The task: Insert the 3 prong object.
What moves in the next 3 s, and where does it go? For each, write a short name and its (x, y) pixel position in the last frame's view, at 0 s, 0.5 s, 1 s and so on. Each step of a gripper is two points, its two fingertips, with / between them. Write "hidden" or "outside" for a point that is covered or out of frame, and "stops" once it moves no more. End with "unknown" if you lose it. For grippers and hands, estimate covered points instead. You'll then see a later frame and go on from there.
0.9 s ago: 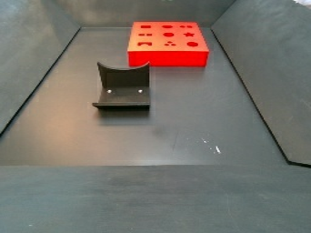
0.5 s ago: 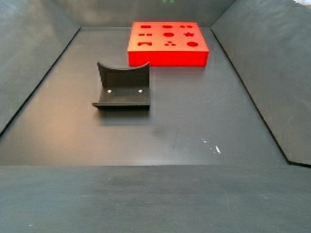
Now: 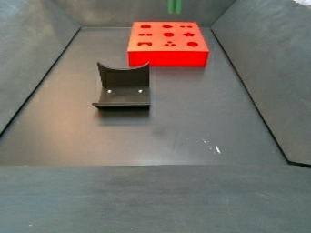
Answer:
green three-prong peg: (174, 6) (178, 11) (176, 14) (173, 16) (171, 18) (172, 20) (172, 21)
robot gripper: outside outside outside outside outside (163, 1)/(181, 0) (162, 9)/(181, 7)

